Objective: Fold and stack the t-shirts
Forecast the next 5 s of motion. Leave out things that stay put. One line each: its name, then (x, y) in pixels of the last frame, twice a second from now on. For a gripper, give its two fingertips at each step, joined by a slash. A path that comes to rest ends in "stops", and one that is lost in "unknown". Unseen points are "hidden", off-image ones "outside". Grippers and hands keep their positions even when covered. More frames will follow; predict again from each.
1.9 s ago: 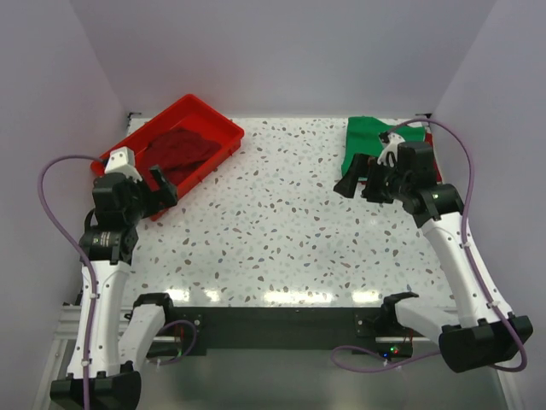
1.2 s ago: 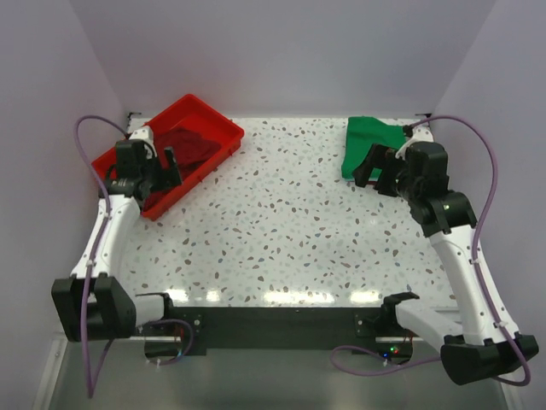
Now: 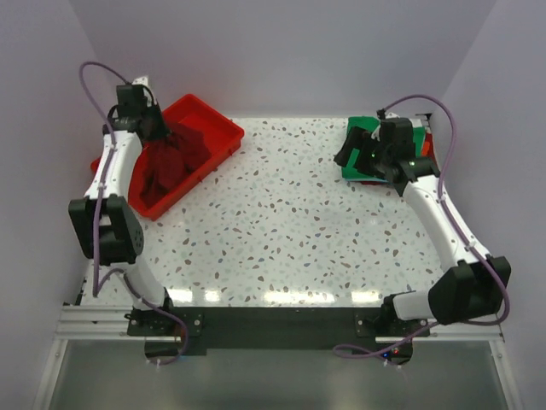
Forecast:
dark red t-shirt: (171, 160) (225, 152) (262, 232) (268, 252) (268, 252) (268, 252) (268, 252) (268, 252) (266, 250) (262, 247) (261, 246)
robot's left gripper: (167, 131)/(167, 131) (206, 90)/(206, 90) (197, 189)/(218, 181) (185, 234)/(210, 227) (205, 240)/(229, 235) (229, 240)/(254, 237) (230, 237)/(248, 236) (237, 236)/(237, 236) (209, 205)/(209, 205) (183, 209)/(183, 209) (184, 201)/(184, 201)
robot's right gripper: (336, 159)/(362, 167) (348, 174)/(374, 182) (347, 200)/(373, 206) (343, 230)/(368, 237) (346, 234)/(361, 238) (342, 225)/(356, 229) (341, 222)/(353, 225) (346, 224)/(349, 225) (349, 220)/(349, 220) (349, 216)/(354, 217) (347, 223)/(357, 225)

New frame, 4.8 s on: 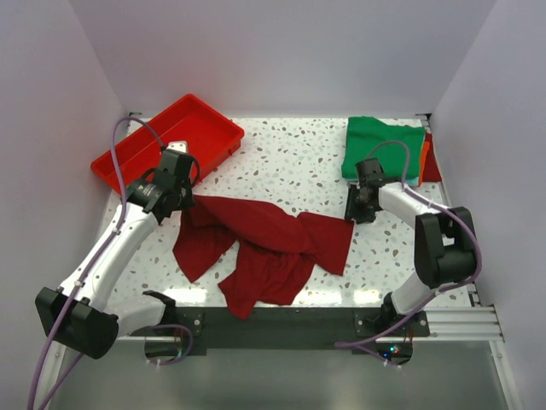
dark red t-shirt: (261, 247) (260, 244) (254, 235) (271, 220) (302, 236) (303, 238) (303, 238) (303, 238) (303, 238) (302, 237) (297, 226)
robot's left gripper: (183, 201)/(184, 201) (184, 198)/(184, 198) (167, 168)/(167, 168) (152, 154)/(152, 154) (193, 196)/(214, 198) (212, 210)/(227, 209) (220, 218)/(235, 215) (226, 219)/(235, 218) (231, 219)/(231, 219) (229, 198)/(229, 198) (217, 164)/(217, 164)
robot's right gripper: (347, 220)/(357, 222) (351, 222)/(351, 222) (373, 185)/(373, 185) (417, 166)/(417, 166) (414, 180)/(414, 180) (399, 189)/(399, 189) (396, 188)/(396, 188) (395, 188)/(395, 188) (394, 188)/(394, 188) (392, 187)/(392, 187) (398, 160)/(398, 160)

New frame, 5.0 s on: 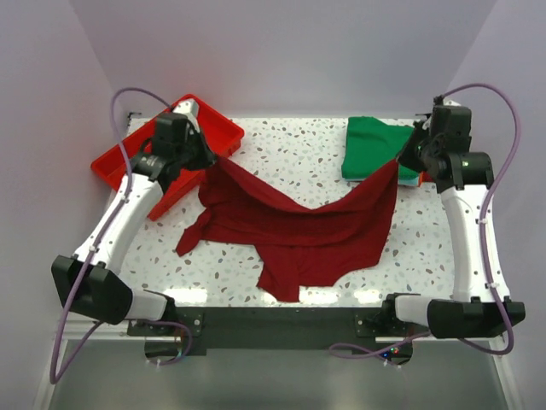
dark red t-shirt: (297, 225) (278, 169) (262, 138) (273, 183) (266, 128) (285, 136) (291, 198) (292, 223) (289, 222) stops
robot's left gripper: (215, 157)/(215, 157) (162, 86)/(162, 86) (51, 83)/(51, 83) (149, 80)/(149, 80) (131, 67)/(131, 67) (30, 109)/(30, 109) (140, 121)/(140, 121) (173, 166)/(196, 157) (195, 186)/(218, 179) (198, 224)/(221, 216) (205, 235)/(226, 227)
robot's right gripper: (399, 155)/(399, 155) (425, 89)/(425, 89) (492, 44)/(492, 44) (413, 45)/(413, 45) (427, 33)/(427, 33) (538, 16)/(538, 16) (437, 6)/(437, 6) (340, 119)/(363, 129) (342, 115)/(369, 122) (335, 190)/(360, 196) (332, 208)/(357, 215)

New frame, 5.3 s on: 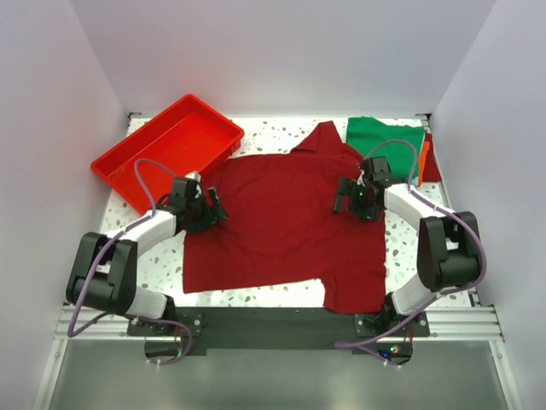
dark red t-shirt: (288, 219) (287, 213) (287, 209) (287, 209) (287, 209) (287, 209) (287, 209) (287, 209) (287, 209) (287, 205) (287, 198)
robot's left gripper: (207, 226)/(228, 217) (204, 210)/(225, 201) (201, 200)/(223, 194) (198, 197)/(222, 193) (175, 248)/(195, 234) (173, 266)/(184, 253) (178, 263)/(181, 259) (186, 254)/(186, 254) (183, 241)/(183, 241) (176, 235)/(176, 235) (171, 216)/(171, 216)
robot's right gripper: (332, 212)/(357, 219) (330, 203)/(354, 210) (328, 190)/(352, 197) (334, 179)/(360, 185) (335, 210)/(360, 217) (334, 214)/(359, 222) (334, 214)/(359, 222) (334, 215)/(359, 223) (333, 221)/(358, 228) (330, 222)/(356, 228) (325, 205)/(350, 212)

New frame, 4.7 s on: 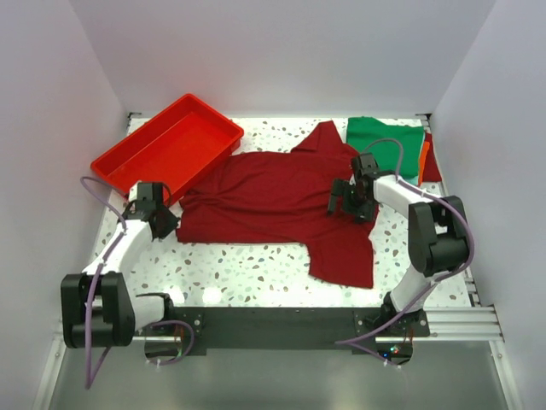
robot's left gripper: (174, 226)/(174, 226) (169, 205)/(169, 205) (172, 202)/(172, 202) (174, 200)/(174, 200) (175, 202)/(175, 202) (175, 204)/(175, 204) (175, 205)/(175, 205) (175, 205)/(175, 205) (176, 213)/(176, 213) (169, 235)/(169, 235) (163, 254)/(163, 254)
robot's right gripper: (328, 215)/(354, 221) (323, 197)/(348, 203) (337, 207)/(363, 213) (350, 259)/(368, 265) (350, 265)/(361, 269) (348, 264)/(356, 268) (350, 273)/(357, 276) (353, 273)/(353, 273) (359, 266)/(359, 266) (368, 270)/(368, 270) (368, 260)/(368, 260)

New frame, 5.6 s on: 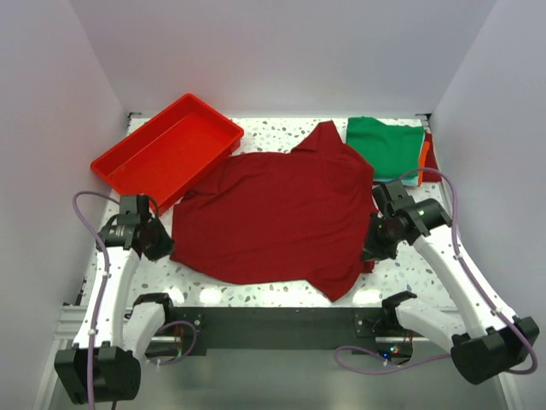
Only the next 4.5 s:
dark red t-shirt: (282, 214) (282, 206) (282, 197) stops
robot's left gripper: (174, 249)/(174, 249) (172, 229)/(172, 229) (168, 215)/(168, 215) (168, 213)/(168, 213) (159, 205)/(177, 197) (178, 215)/(197, 207) (186, 246)/(206, 236) (186, 245)/(206, 235) (185, 243)/(206, 232) (181, 240)/(202, 230)
robot's right gripper: (362, 257)/(362, 257) (352, 216)/(352, 216) (358, 189)/(358, 189) (360, 182)/(360, 182) (343, 173)/(358, 177) (350, 199)/(366, 204) (363, 225)/(378, 230) (364, 230)/(376, 234) (370, 234)/(371, 235) (376, 235)/(376, 235)

